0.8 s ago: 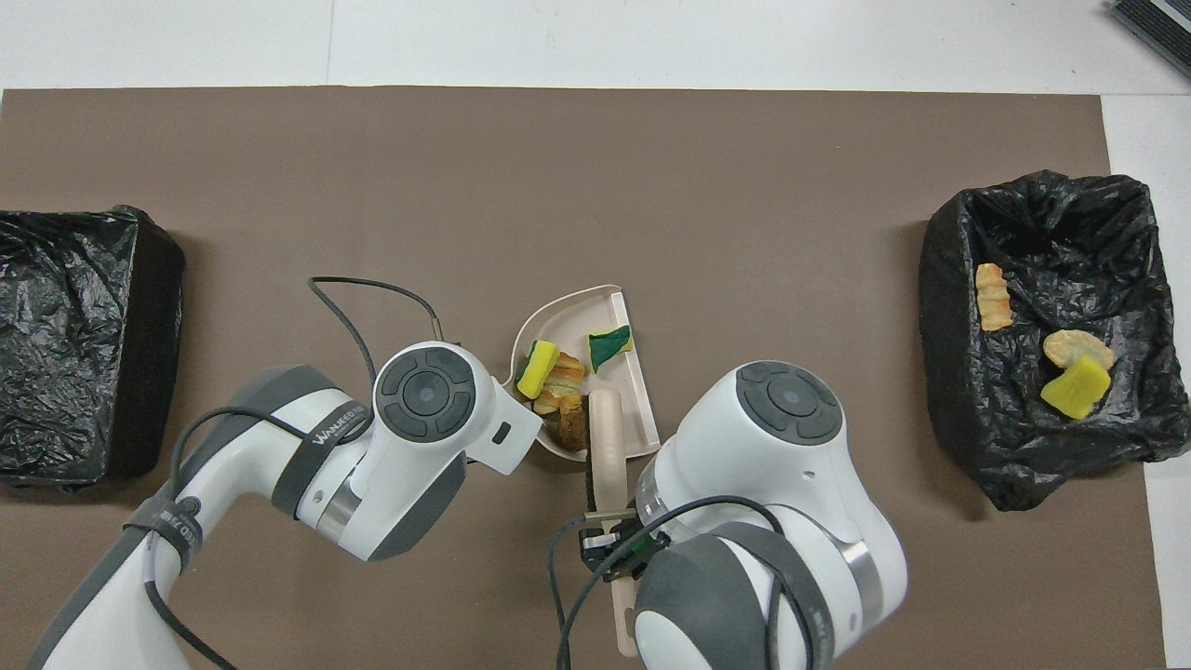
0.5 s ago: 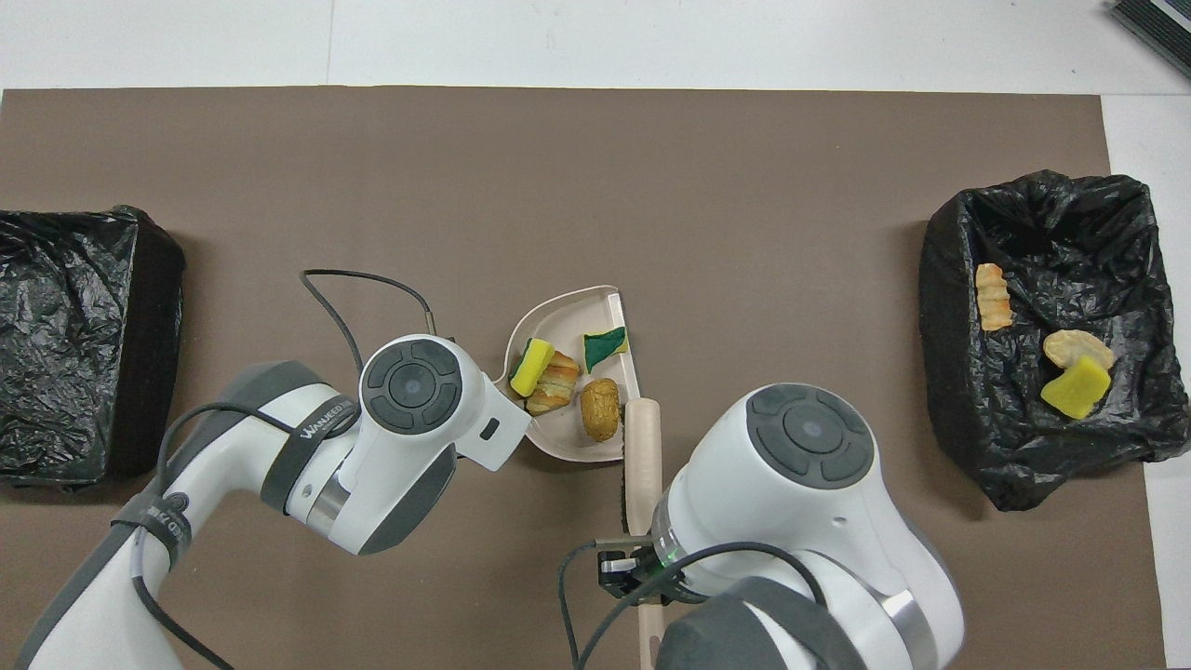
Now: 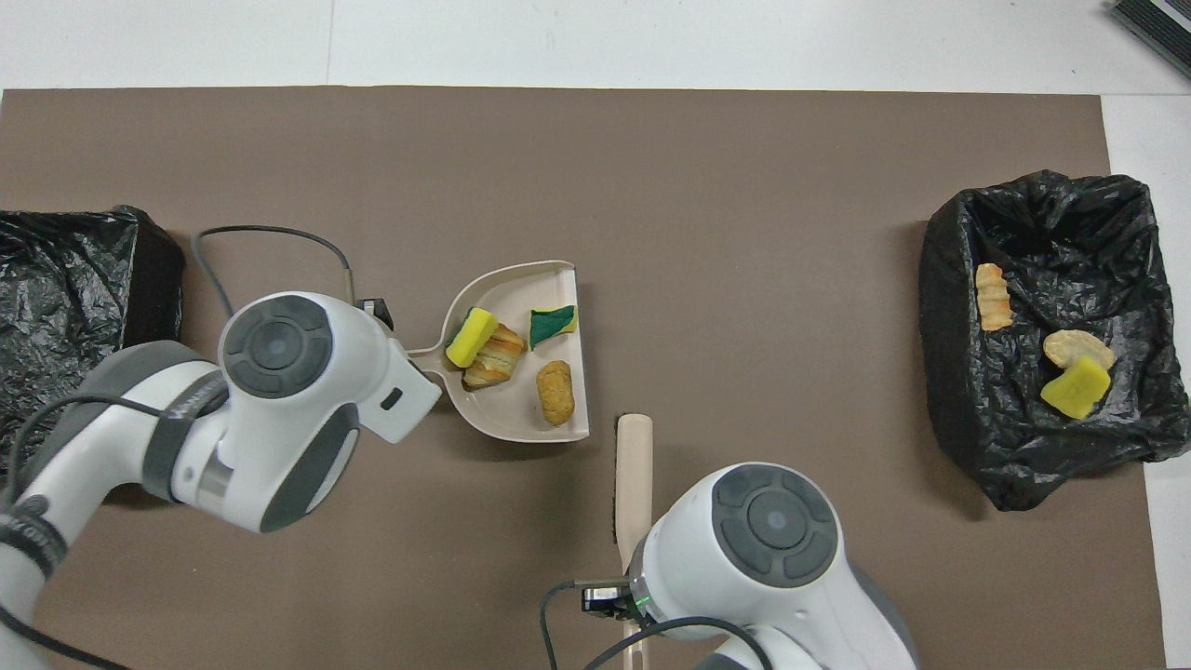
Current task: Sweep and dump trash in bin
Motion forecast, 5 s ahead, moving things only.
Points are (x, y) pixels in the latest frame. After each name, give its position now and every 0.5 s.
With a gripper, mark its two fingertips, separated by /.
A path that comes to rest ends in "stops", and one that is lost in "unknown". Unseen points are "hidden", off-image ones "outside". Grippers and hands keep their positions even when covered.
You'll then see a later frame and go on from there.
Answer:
beige dustpan: (508, 352) (338, 332) (89, 293) (8, 354) hidden hidden hidden (69, 323) (284, 261) (476, 237) (578, 246)
yellow sponge piece: (473, 337) (300, 313) (32, 295) hidden hidden hidden (2, 374) hidden hidden (2, 378) (2, 378)
green and yellow sponge piece: (553, 326) (396, 300) (134, 256) hidden hidden (36, 335) (37, 335) hidden hidden (37, 335) (37, 335)
striped croissant piece: (495, 357) (332, 337) (85, 314) hidden hidden (32, 408) (47, 411) (47, 411) hidden (47, 411) (47, 411)
brown nugget: (555, 393) (397, 379) (163, 332) hidden hidden (85, 392) (97, 391) hidden hidden (97, 391) (97, 391)
robot's left gripper: (390, 372)/(389, 347) (206, 357)/(203, 329) outside outside outside outside outside outside (207, 353)/(182, 335) (447, 345)/(422, 336) (586, 336)/(562, 334)
robot's right gripper: (648, 607)/(625, 607) (641, 630)/(620, 631) (647, 630)/(627, 631) (663, 601)/(599, 606) (703, 489)/(627, 484) (818, 374)/(736, 362) (1024, 309)/(930, 291) (1164, 329)/(1054, 314) outside/(1095, 350) stops

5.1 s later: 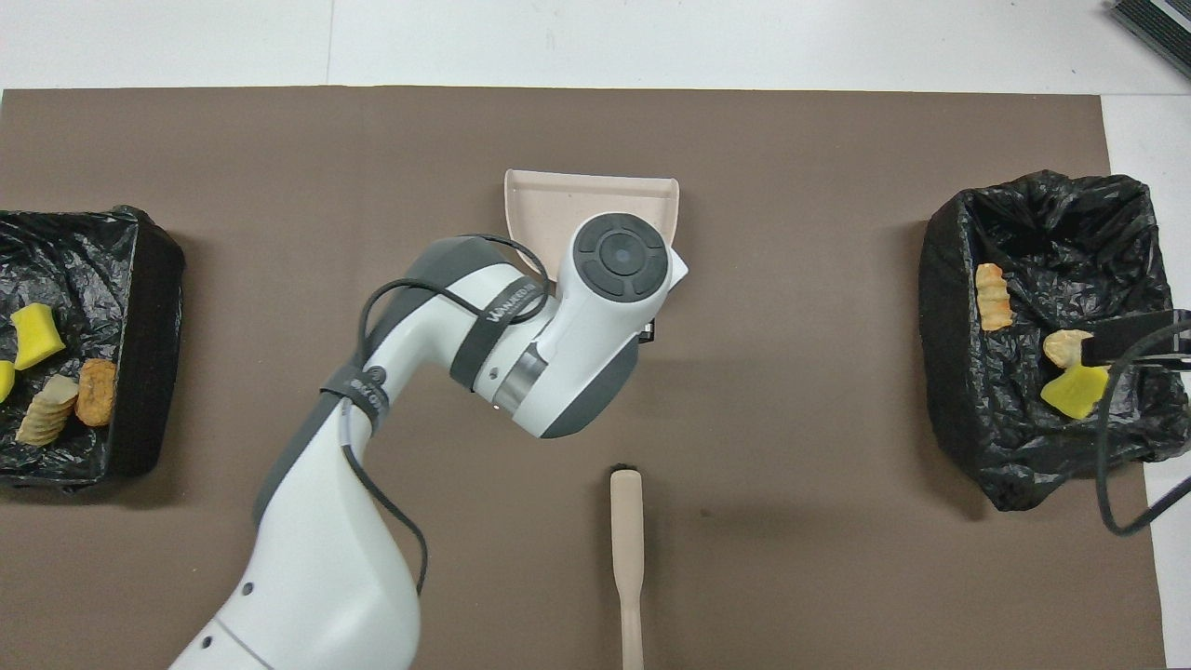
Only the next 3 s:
robot's left gripper: (600, 336)/(576, 335) (624, 341)/(598, 341) (599, 312)/(527, 307) (409, 291)/(317, 272) (197, 312)/(84, 281) (119, 316)/outside (84, 318)/outside

